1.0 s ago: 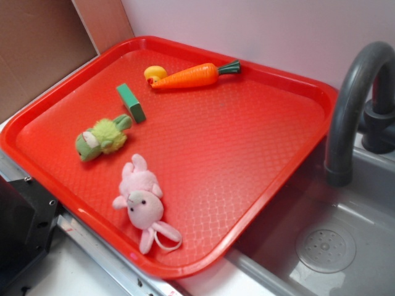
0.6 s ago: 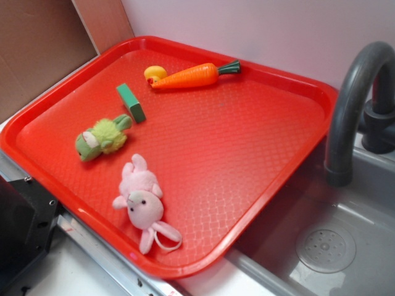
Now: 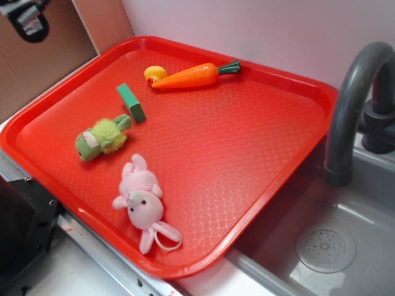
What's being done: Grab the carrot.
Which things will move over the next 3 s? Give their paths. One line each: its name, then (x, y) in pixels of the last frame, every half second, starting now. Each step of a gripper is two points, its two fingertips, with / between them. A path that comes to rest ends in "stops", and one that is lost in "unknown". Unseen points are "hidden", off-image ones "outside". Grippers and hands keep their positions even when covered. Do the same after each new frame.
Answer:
robot's right gripper: (24, 10)/(44, 31) (91, 10)/(108, 37) (144, 30)/(156, 52) (179, 48)/(185, 70) (199, 73)/(199, 95) (205, 81)/(205, 94) (170, 66)/(177, 76)

